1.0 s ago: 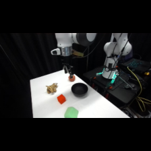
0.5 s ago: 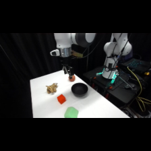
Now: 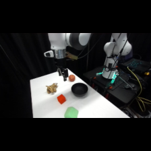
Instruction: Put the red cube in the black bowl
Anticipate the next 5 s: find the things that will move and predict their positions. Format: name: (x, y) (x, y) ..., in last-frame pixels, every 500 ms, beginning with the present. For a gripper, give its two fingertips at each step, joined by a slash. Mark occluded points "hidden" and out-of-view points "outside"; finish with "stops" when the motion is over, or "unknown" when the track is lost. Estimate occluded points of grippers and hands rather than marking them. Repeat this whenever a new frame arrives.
red cube: (61, 99) (61, 99) (61, 99) (61, 99) (61, 99) (61, 99) (61, 100) (59, 98) (60, 92) (65, 86) (71, 83)
gripper: (60, 75)/(65, 80) (55, 79)/(60, 85) (55, 85)/(60, 91) (57, 89)/(62, 95) (58, 92)/(63, 98) (60, 95)/(65, 100) (61, 97)/(65, 101) (59, 96)/(62, 100) (60, 90)/(63, 94) (64, 84)/(68, 87) (71, 81)/(74, 84)

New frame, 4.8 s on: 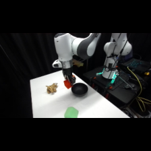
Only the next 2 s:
red cube: (68, 84) (75, 82) (76, 84) (77, 89) (80, 89)
gripper: (68, 82)/(72, 85) (74, 80)/(78, 83) (76, 83)/(79, 86) (76, 85)/(80, 88) (75, 84)/(79, 89)

